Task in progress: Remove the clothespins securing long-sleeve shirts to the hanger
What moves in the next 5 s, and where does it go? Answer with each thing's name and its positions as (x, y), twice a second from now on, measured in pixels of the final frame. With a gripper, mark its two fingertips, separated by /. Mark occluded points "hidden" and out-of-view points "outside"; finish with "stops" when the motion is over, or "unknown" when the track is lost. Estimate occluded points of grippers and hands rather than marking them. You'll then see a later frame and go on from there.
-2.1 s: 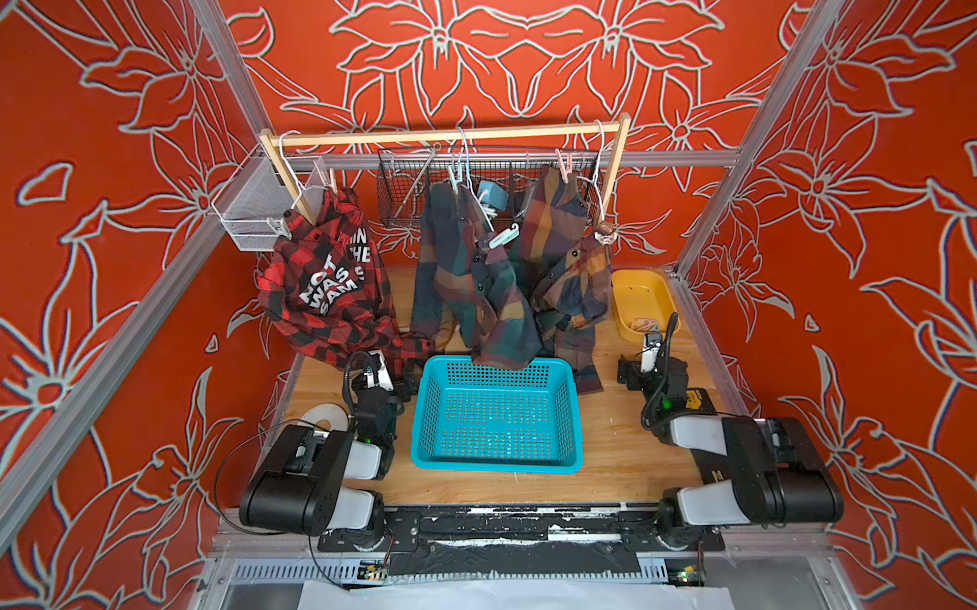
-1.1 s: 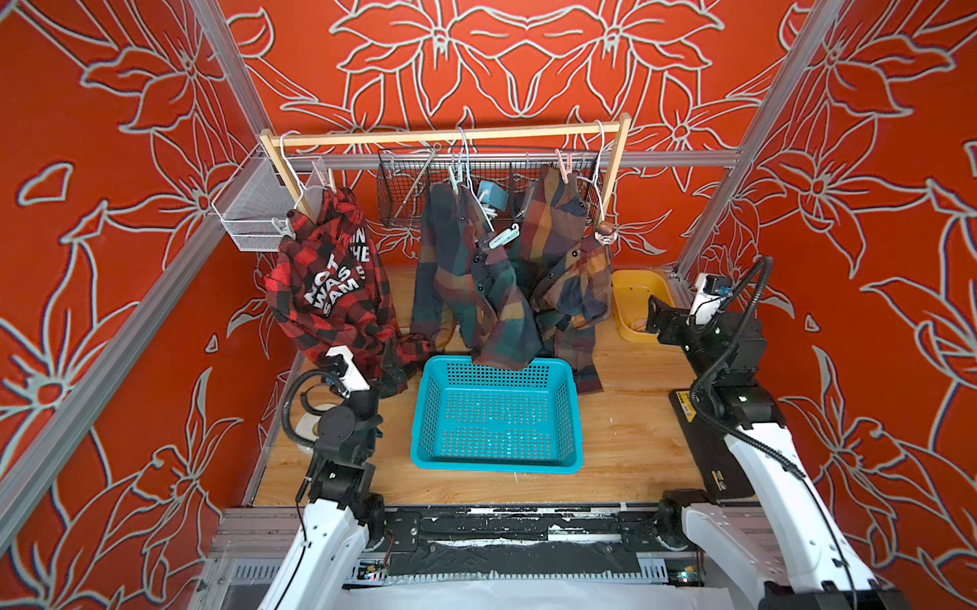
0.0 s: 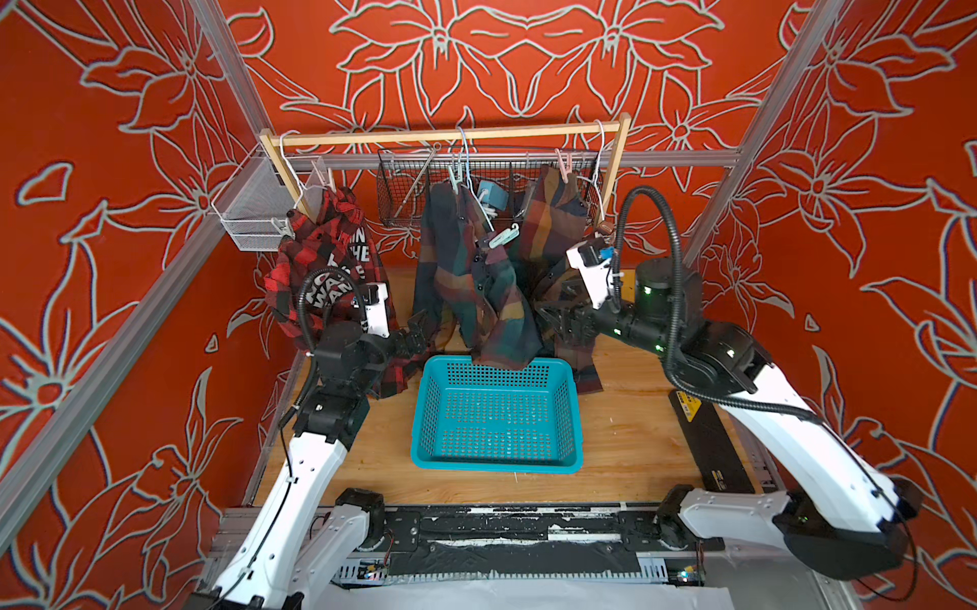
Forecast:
multicolour plaid shirt: (475, 281) (475, 281) (475, 281) (472, 278) (471, 275) (474, 270) (495, 256) (499, 276) (499, 279) (496, 275) (490, 246)
pale blue wire hanger: (473, 206) (473, 206) (473, 206) (467, 202) (464, 196) (467, 187) (492, 165) (492, 198) (495, 203) (487, 202) (481, 149)
mint green clothespin: (504, 236) (504, 236) (504, 236) (505, 229) (506, 223) (512, 216) (542, 200) (544, 229) (557, 239) (555, 239) (560, 193)
mint green clothespin: (455, 177) (455, 177) (455, 177) (440, 176) (435, 170) (439, 162) (464, 137) (461, 172) (458, 175) (449, 172) (434, 113)
left gripper: (415, 322)/(430, 340) (429, 300)/(440, 320) (429, 300)/(440, 320) (426, 298)/(437, 316) (426, 293)/(437, 311) (426, 289)/(437, 307) (429, 284)/(438, 302) (435, 265)/(444, 282) (438, 258)/(446, 274) stops
right gripper: (534, 305)/(544, 335) (510, 273)/(522, 303) (489, 267)/(498, 291) (496, 258)/(502, 276) (500, 254)/(504, 266) (507, 247)/(510, 256) (534, 230)/(537, 239) (537, 258)/(539, 265) (544, 265)/(545, 273) (542, 264)/(544, 272) (543, 223)/(544, 231)

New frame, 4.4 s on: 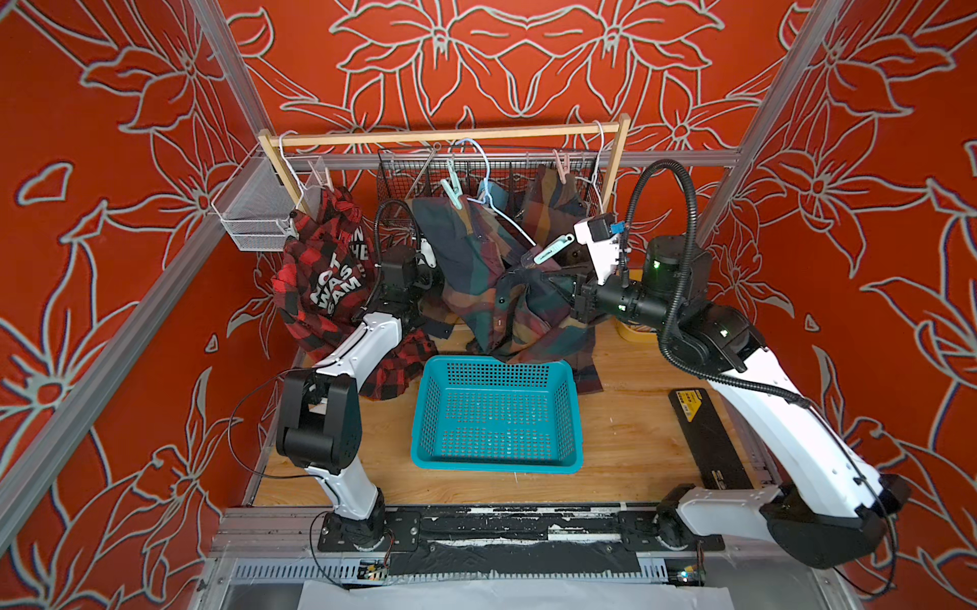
multicolour plaid shirt: (498, 282) (489, 249) (496, 237) (502, 234) (504, 245) (506, 255) (511, 323) (513, 359) (515, 365) (518, 372) (518, 376)
pale blue wire hanger: (489, 213) (482, 156) (476, 121) (473, 107) (476, 122) (480, 137) (481, 227) (485, 278) (490, 289) (489, 302) (487, 306)
mint green clothespin: (554, 249) (559, 200) (565, 167) (571, 154) (576, 169) (580, 183) (563, 257) (550, 302) (551, 309) (547, 318) (545, 323)
mint green clothespin: (452, 185) (437, 120) (423, 85) (415, 71) (414, 87) (414, 103) (432, 197) (449, 249) (460, 260) (459, 274) hidden
left gripper: (435, 265)/(441, 279) (429, 262)/(435, 274) (447, 254)/(453, 266) (462, 255)/(467, 268) (470, 272)/(476, 284) (479, 289)/(484, 301) (486, 342)/(490, 354) (483, 362)/(488, 382) (473, 357)/(467, 388) (489, 311)/(483, 343) (494, 287)/(491, 320)
right gripper: (542, 273)/(544, 281) (542, 229)/(544, 236) (545, 201)/(546, 210) (547, 190)/(549, 200) (549, 205)/(550, 214) (550, 220)/(552, 229) (547, 287)/(548, 295) (539, 329)/(540, 336) (541, 334)/(543, 342) (540, 341)/(541, 349) (539, 344)/(540, 352)

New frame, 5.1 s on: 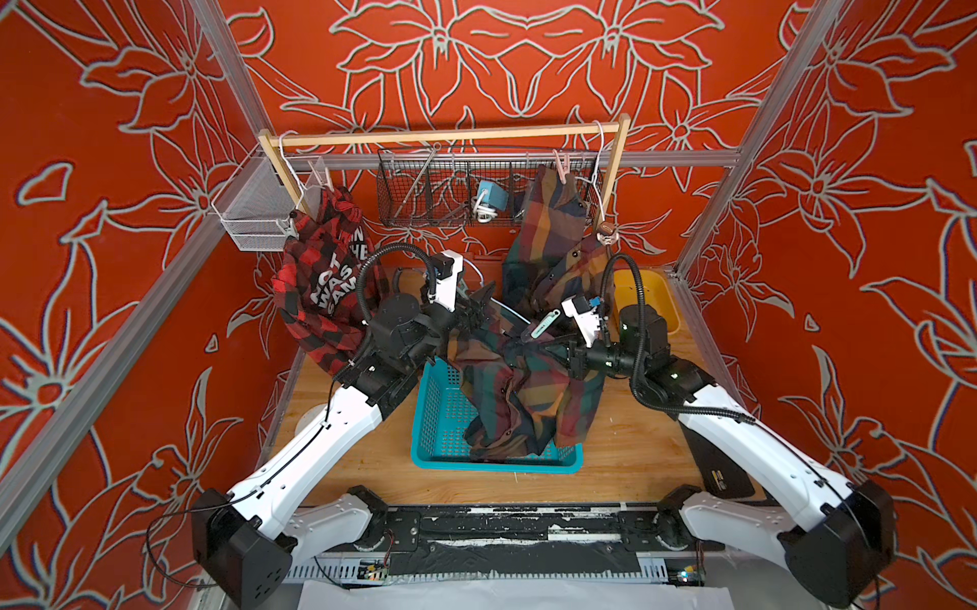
pale blue wire hanger: (487, 307) (485, 310) (484, 311) (484, 311) (482, 314) (481, 317) (479, 319) stops
mint green clothespin: (545, 323) (543, 325) (542, 326) (540, 324) (539, 326) (537, 329) (536, 331) (534, 335) (548, 319) (624, 323) (643, 313)
right gripper: (539, 345)/(540, 352) (539, 346)/(540, 354) (540, 343)/(539, 356) (545, 336)/(539, 357) (541, 329)/(538, 349) (538, 321)/(537, 341) (534, 317)/(534, 334) (533, 323)/(533, 332) (545, 308)/(545, 317) (624, 312)/(625, 321) (643, 301)/(642, 313)

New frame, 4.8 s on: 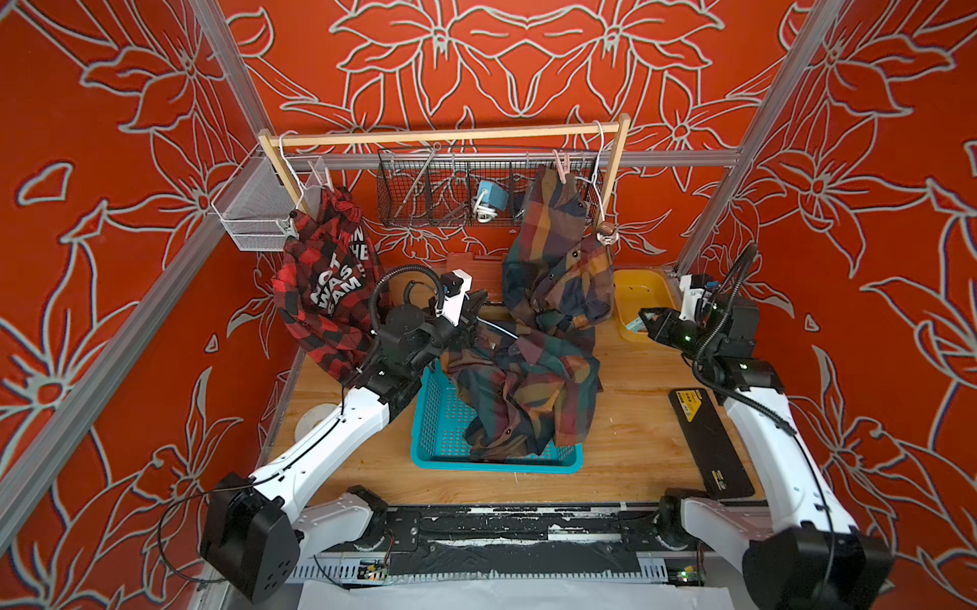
pale blue wire hanger: (479, 325) (479, 325) (479, 327) (479, 328) (481, 330) (490, 320) (500, 311) (509, 310) (513, 324) (513, 331) (513, 335)
mint green clothespin: (638, 322) (650, 300) (650, 300) (650, 299) (650, 299) (650, 299) (650, 299) hidden hidden hidden hidden
mint green clothespin: hidden hidden hidden hidden hidden hidden hidden (478, 286) (478, 298) (475, 305) (475, 309)
left gripper: (487, 294)/(481, 317) (487, 294)/(481, 317) (486, 295)/(480, 319) (485, 296)/(479, 321) (485, 299)/(479, 323) (481, 298)/(481, 318) (477, 297)/(482, 313) (469, 285)/(481, 309) (472, 291)/(483, 320) (471, 299)/(484, 327) (469, 303)/(483, 329)
right gripper: (640, 311)/(641, 320) (647, 287)/(643, 302) (629, 298)/(635, 325) (603, 312)/(614, 347) (550, 332)/(549, 362) (541, 326)/(541, 347) (532, 319)/(533, 332) (529, 322)/(530, 328) (532, 332)/(534, 338) (533, 338)/(534, 344) (533, 341)/(534, 347)

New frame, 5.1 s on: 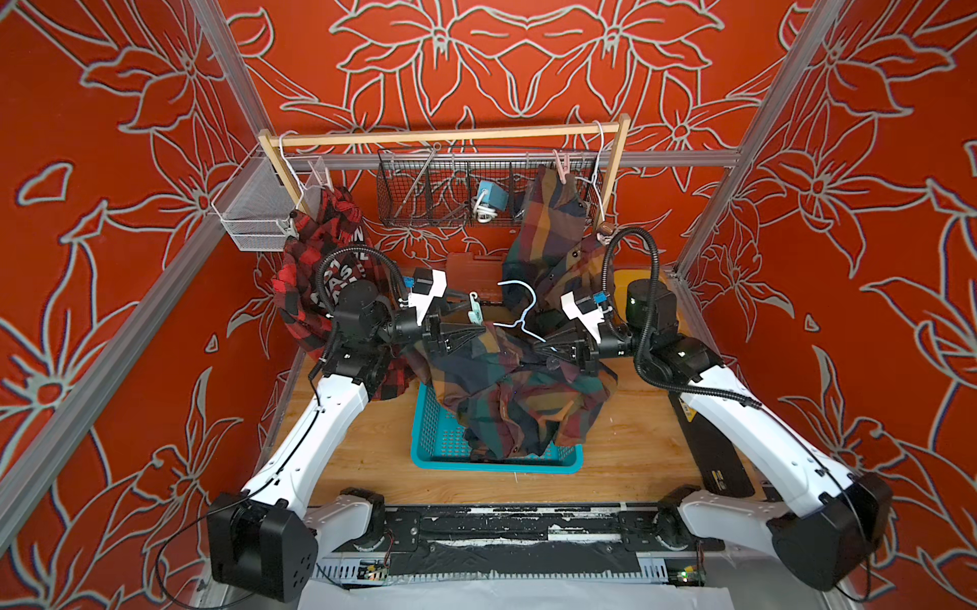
pale blue wire hanger: (513, 335) (508, 335) (505, 337) (504, 338) (503, 338) (501, 345) (500, 365) stops
left gripper: (469, 303)/(482, 329) (472, 313)/(482, 328) (478, 320)/(482, 326) (478, 320)/(482, 326) (478, 319)/(482, 325) (479, 317)/(484, 323) (480, 316)/(484, 321) (486, 313)/(489, 318) (489, 316)/(491, 321) (491, 319)/(492, 325) (493, 323)/(494, 329)
right gripper: (533, 342)/(534, 348) (530, 342)/(531, 348) (528, 342)/(530, 348) (526, 342)/(528, 348) (524, 343)/(526, 349) (521, 349)/(522, 355) (513, 369)/(514, 377) (518, 358)/(520, 386) (521, 325)/(519, 351) (513, 305)/(509, 328) (489, 305)/(488, 326)

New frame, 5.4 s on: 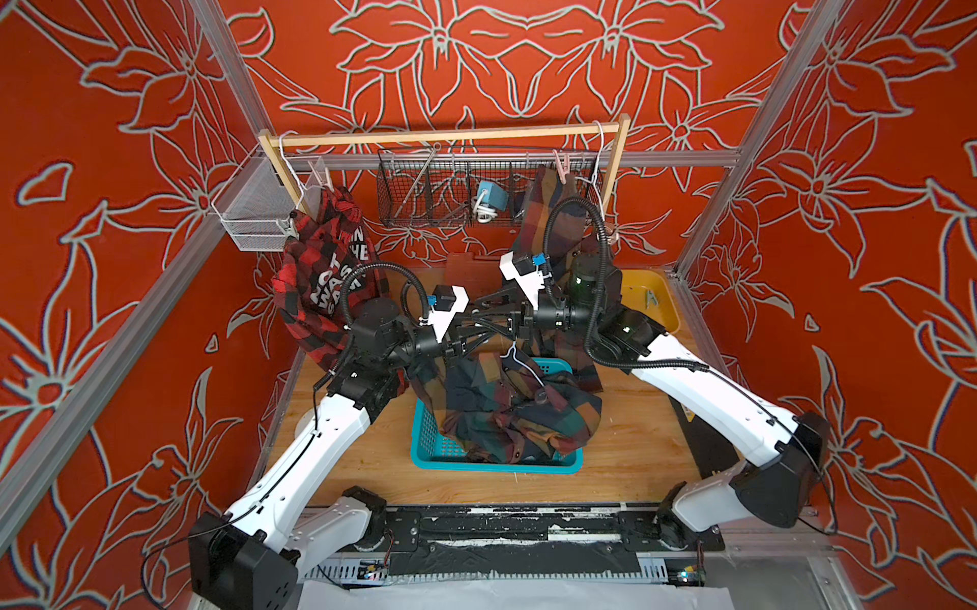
mint green clothespin: hidden hidden (510, 308) (572, 322) (625, 324) (631, 307) (628, 295) stops
left gripper: (495, 326)/(496, 332) (496, 328)/(497, 335) (490, 314)/(501, 345) (473, 293)/(498, 328) (453, 290)/(490, 307) (445, 294)/(485, 301) stops
right gripper: (470, 305)/(472, 323) (465, 313)/(467, 321) (490, 294)/(491, 301) (569, 297)/(572, 305) (628, 304)/(628, 314) (640, 287)/(637, 302) (631, 286)/(625, 302) (589, 329)/(585, 345) (540, 356)/(542, 374) (515, 343)/(519, 360) (499, 339)/(505, 352)

